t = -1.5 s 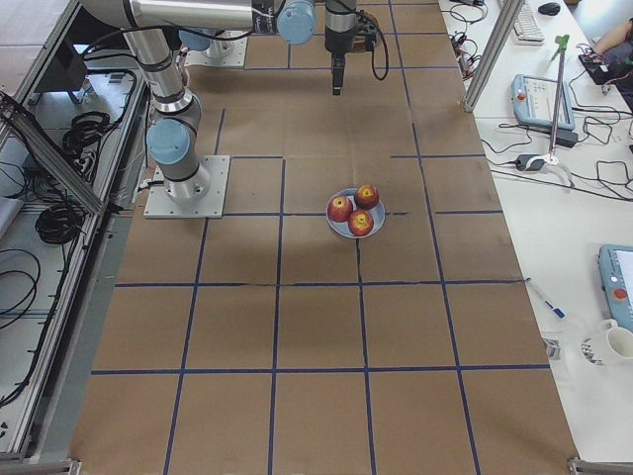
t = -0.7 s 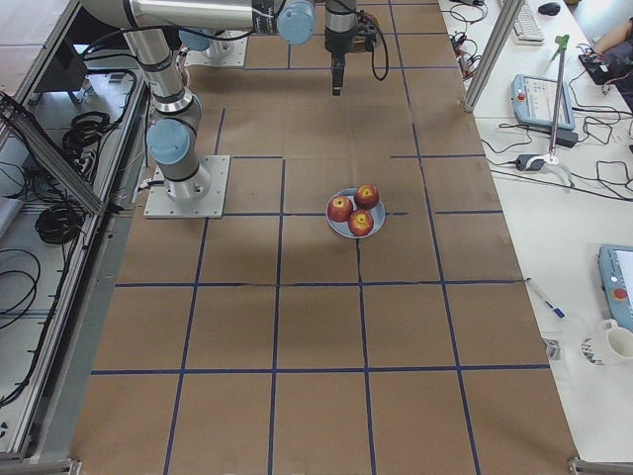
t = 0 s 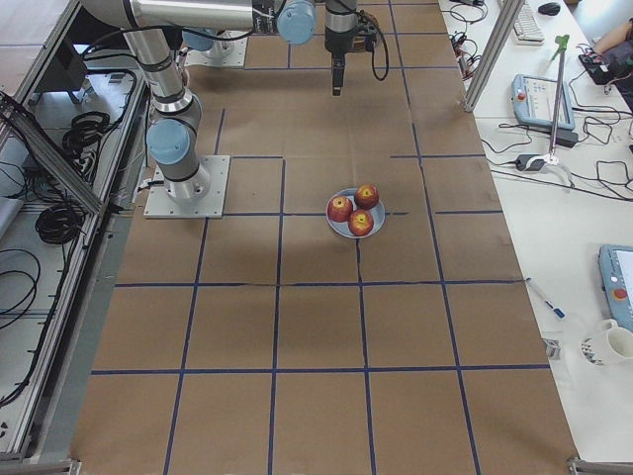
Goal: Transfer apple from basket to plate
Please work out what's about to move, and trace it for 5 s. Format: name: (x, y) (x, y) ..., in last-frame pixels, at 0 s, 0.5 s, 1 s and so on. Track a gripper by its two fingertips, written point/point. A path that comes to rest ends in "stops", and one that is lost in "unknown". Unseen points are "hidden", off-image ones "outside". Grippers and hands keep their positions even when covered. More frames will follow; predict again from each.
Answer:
robot's left gripper: outside outside outside/(333, 4) (349, 10)/(344, 22) (355, 18)/(351, 29) (355, 25)/(351, 35) (353, 30)/(349, 40) (353, 32)/(351, 40) (360, 28)/(359, 34) (367, 47)/(368, 56) (361, 83)/(362, 93)

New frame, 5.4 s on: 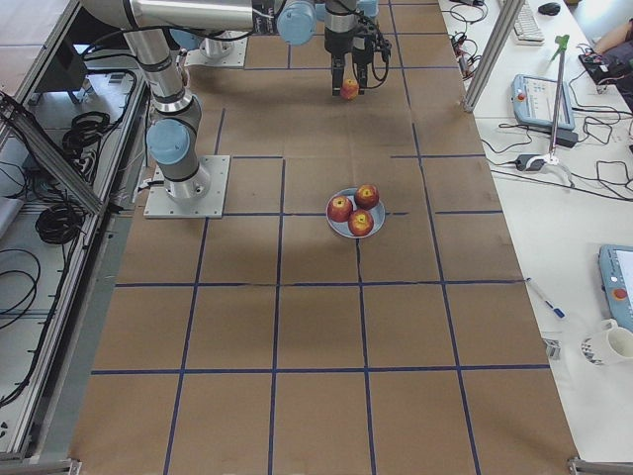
robot's left gripper: (361, 83)/(362, 93) (362, 74)/(363, 87) (357, 69)/(354, 84) (358, 69)/(349, 83) (359, 71)/(347, 83) (361, 77)/(346, 87) (361, 79)/(345, 89) (366, 69)/(349, 79) (363, 29)/(349, 41) outside/(337, 1) outside
robot's right gripper: (336, 76)/(336, 95) (336, 76)/(336, 95) (336, 75)/(336, 94) (337, 73)/(336, 92) (340, 66)/(340, 84) (340, 65)/(340, 83) (340, 65)/(340, 83) (340, 64)/(341, 83) (340, 66)/(340, 84) (346, 64)/(346, 82) (352, 56)/(352, 73)

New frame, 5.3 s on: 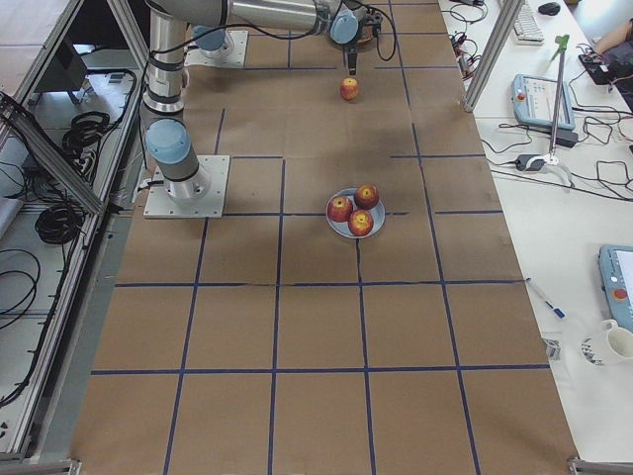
red-yellow apple: (349, 89) (349, 89) (349, 89) (351, 89) (361, 87) (366, 111) (369, 158) (362, 187) (361, 192) (360, 197) (360, 198)
robot's right gripper: (353, 60)/(353, 76) (353, 72)/(353, 87) (349, 85)/(349, 99) (348, 89)/(348, 100) (358, 83)/(358, 94) (370, 103)/(372, 114) (369, 152)/(374, 166) (354, 186)/(359, 201) (354, 192)/(359, 207) (356, 194)/(362, 209) (356, 190)/(364, 213)

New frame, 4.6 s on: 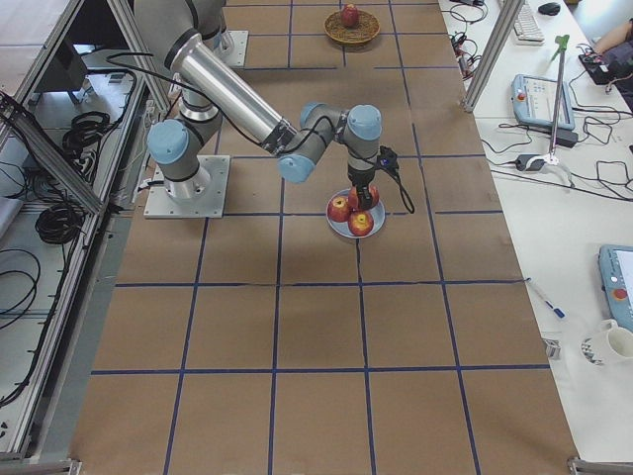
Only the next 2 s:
robot's right gripper: (356, 194)/(362, 209) (358, 189)/(366, 212) (365, 163)/(373, 185) (350, 112)/(352, 133) (334, 83)/(334, 103)

